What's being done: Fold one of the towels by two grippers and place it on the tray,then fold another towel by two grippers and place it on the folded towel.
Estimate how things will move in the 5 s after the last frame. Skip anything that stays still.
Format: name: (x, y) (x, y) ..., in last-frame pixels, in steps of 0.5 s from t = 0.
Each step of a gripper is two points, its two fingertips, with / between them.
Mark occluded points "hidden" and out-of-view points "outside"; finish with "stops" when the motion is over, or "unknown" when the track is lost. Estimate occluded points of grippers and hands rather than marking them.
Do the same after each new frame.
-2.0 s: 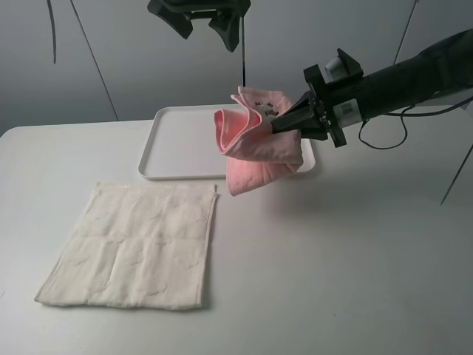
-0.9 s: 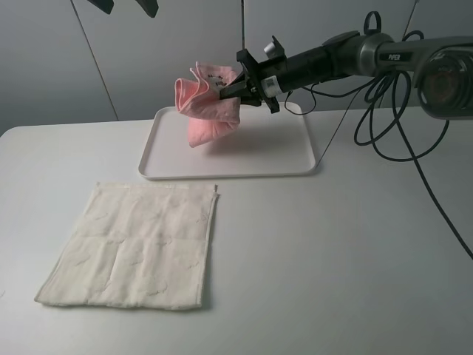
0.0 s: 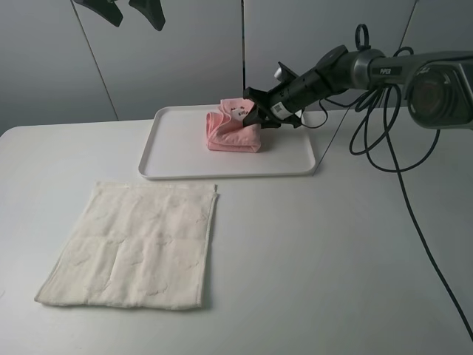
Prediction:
left gripper: (118, 27)/(160, 31) (119, 27)/(161, 31) (123, 34)/(165, 38) (128, 41)/(168, 45) (128, 42)/(168, 46) (128, 42)/(168, 46) (128, 42)/(168, 46) (120, 40)/(160, 48) (116, 69)/(152, 82) (100, 91)/(130, 110) (83, 131)/(107, 150)
right gripper: (242, 121)/(245, 126) (233, 123)/(259, 135) (235, 113)/(265, 120) (237, 103)/(271, 104) (212, 107)/(226, 105) (223, 121)/(240, 115) (221, 121)/(241, 115) (232, 73)/(249, 63) (252, 94)/(288, 75) (249, 102)/(286, 85) (254, 128)/(291, 111)

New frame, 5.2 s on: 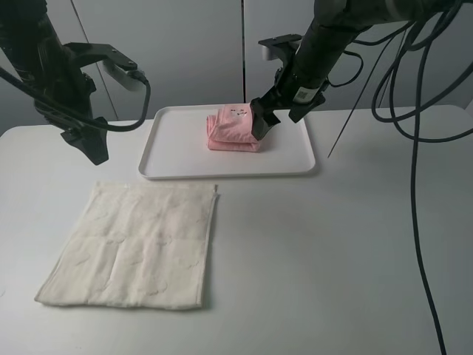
left gripper: (78, 146)/(99, 164) (51, 206)/(68, 222) (22, 260)/(31, 280) (25, 262)/(33, 283) (30, 269)/(35, 290) (36, 279)/(39, 300) (41, 289)/(43, 311) (46, 291)/(47, 314) stops
right gripper: (258, 140)/(295, 122) (269, 190)/(294, 174) (230, 253)/(253, 241) (223, 277)/(237, 263) (215, 297)/(225, 278) (206, 314)/(215, 289) (197, 331)/(205, 301) (192, 337)/(200, 305) (189, 354)/(195, 316) (192, 354)/(197, 318) (188, 354)/(193, 316)

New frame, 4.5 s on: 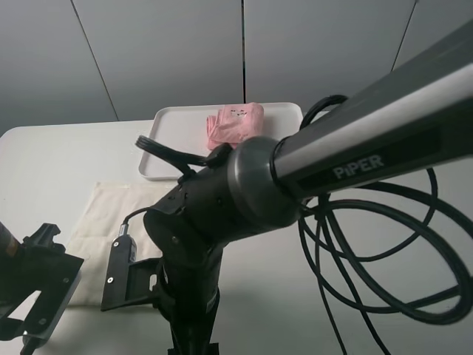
cream towel: (133, 246) (133, 246) (133, 246) (134, 250) (134, 251) (134, 251) (133, 254) (133, 256) (137, 245) (142, 234) (145, 226)
left gripper: (47, 291)/(48, 314) (47, 290)/(49, 313) (48, 290)/(50, 312) (48, 290)/(50, 312) (48, 291)/(50, 312) (49, 296)/(50, 311) (58, 293)/(60, 298) (59, 291)/(61, 295) (61, 273)/(62, 276) (62, 253)/(63, 257) (72, 228)/(72, 231)
right gripper: (192, 354)/(197, 318) (188, 354)/(193, 316) (185, 353)/(191, 314) (186, 332)/(189, 318) (186, 325)/(188, 319) (186, 325)/(188, 319) (186, 325)/(188, 319) (186, 323)/(188, 317) (191, 284)/(193, 279) (196, 244)/(199, 240) (195, 207)/(197, 203)

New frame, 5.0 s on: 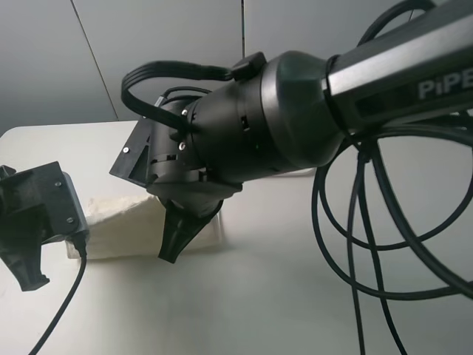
cream towel: (145, 226) (147, 223) (144, 215) (150, 213) stops
left gripper: (72, 228)/(72, 231) (80, 222)/(81, 226) (76, 203)/(77, 207) (86, 202)/(77, 228) (68, 186)/(53, 209) (49, 207)/(90, 208) (50, 217)/(90, 214) (54, 227)/(94, 222) stops
right gripper: (195, 207)/(197, 203) (197, 200)/(200, 196) (200, 192)/(202, 188) (197, 204)/(210, 185) (200, 217)/(220, 186) (197, 203)/(247, 172) (197, 203)/(247, 171) (195, 209)/(245, 179) (203, 217)/(249, 187) (206, 196)/(253, 177) (201, 193)/(249, 180)

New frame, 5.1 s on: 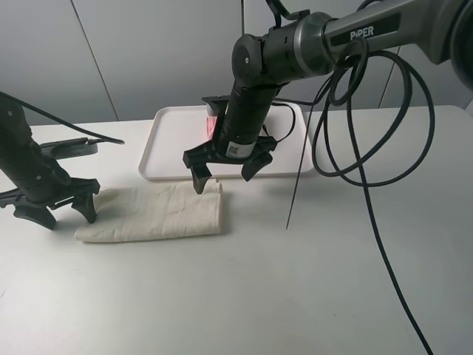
cream towel: (151, 213) (151, 213) (151, 213) (151, 213) (150, 213) (148, 214) (145, 212) (138, 208) (135, 211) (129, 215) (121, 216)
right gripper: (199, 194)/(247, 181) (199, 204)/(248, 194) (190, 220)/(238, 200) (191, 220)/(226, 206) (191, 220)/(212, 212) (192, 220)/(197, 218) (188, 212)/(193, 209) (175, 196)/(180, 193) (168, 199)/(173, 197) (155, 204)/(160, 202) (137, 204)/(142, 203)

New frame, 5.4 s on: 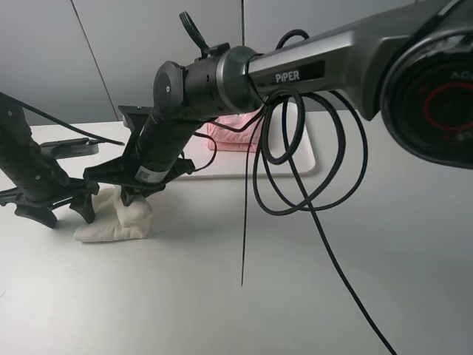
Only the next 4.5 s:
cream towel: (116, 217) (113, 215) (112, 216) (112, 217) (111, 217) (112, 217) (108, 214) (103, 220) stops
left gripper: (55, 228)/(93, 223) (55, 228)/(93, 223) (55, 228)/(93, 223) (55, 228)/(93, 223) (48, 214)/(88, 210) (42, 183)/(81, 177) (39, 160)/(79, 155) (36, 157)/(77, 153) stops
right gripper: (124, 205)/(129, 203) (109, 199)/(115, 198) (104, 200)/(110, 200) (102, 203)/(107, 203) (101, 204)/(106, 204) (89, 200)/(117, 204) (72, 193)/(109, 200) (60, 195)/(99, 201) (78, 202)/(116, 205) (100, 211)/(138, 211)

